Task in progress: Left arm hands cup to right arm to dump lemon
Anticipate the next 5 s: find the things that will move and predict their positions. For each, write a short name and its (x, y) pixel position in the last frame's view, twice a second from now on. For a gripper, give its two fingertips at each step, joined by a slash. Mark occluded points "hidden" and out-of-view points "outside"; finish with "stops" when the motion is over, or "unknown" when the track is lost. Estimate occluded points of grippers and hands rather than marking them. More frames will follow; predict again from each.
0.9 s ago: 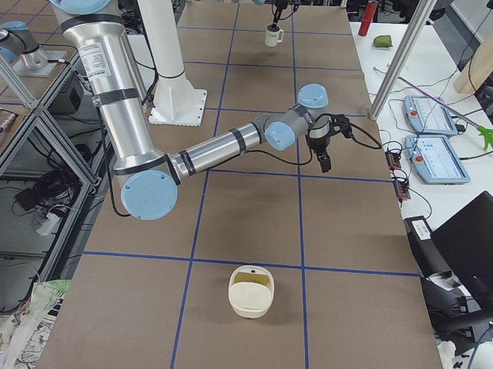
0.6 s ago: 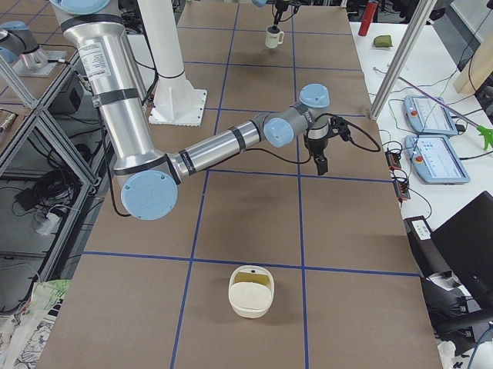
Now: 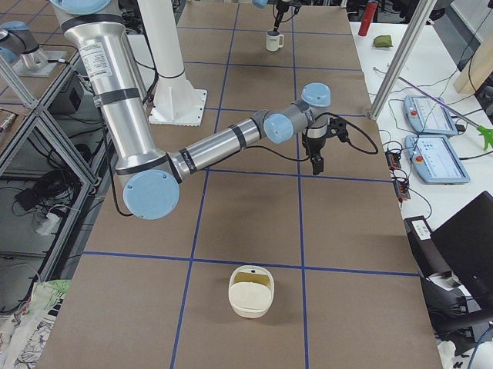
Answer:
robot's left gripper: (276, 31)/(275, 33) (284, 17)/(281, 24) (290, 3)/(288, 10) outside/(289, 4) outside/(288, 0) outside outside outside outside stops
robot's right gripper: (308, 156)/(316, 174) (307, 162)/(314, 180) (300, 184)/(311, 203) (275, 215)/(286, 238) (261, 223)/(268, 248) (259, 218)/(263, 244) (258, 219)/(263, 245) (262, 221)/(267, 247) (260, 219)/(266, 245) stops

